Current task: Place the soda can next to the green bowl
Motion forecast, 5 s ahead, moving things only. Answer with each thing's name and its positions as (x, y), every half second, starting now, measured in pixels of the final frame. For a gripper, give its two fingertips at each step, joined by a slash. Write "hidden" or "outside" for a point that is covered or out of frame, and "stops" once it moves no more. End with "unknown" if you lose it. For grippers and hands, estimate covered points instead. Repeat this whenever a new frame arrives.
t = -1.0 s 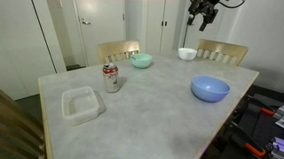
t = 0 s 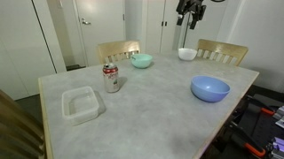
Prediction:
red and white soda can: (111, 78) (111, 78) (111, 78) (111, 78) (111, 78) (112, 78) (115, 76) (129, 69) (143, 62) (155, 57) (163, 60)
gripper: (191, 29)/(180, 25) (169, 33)/(158, 33) (148, 37)/(137, 39) (129, 48)/(117, 51) (121, 62)/(109, 68) (116, 67)/(103, 73) (118, 66)/(109, 70) (125, 58)/(117, 62) (140, 52)/(134, 55) (161, 47)/(154, 49) (168, 50)/(162, 52)

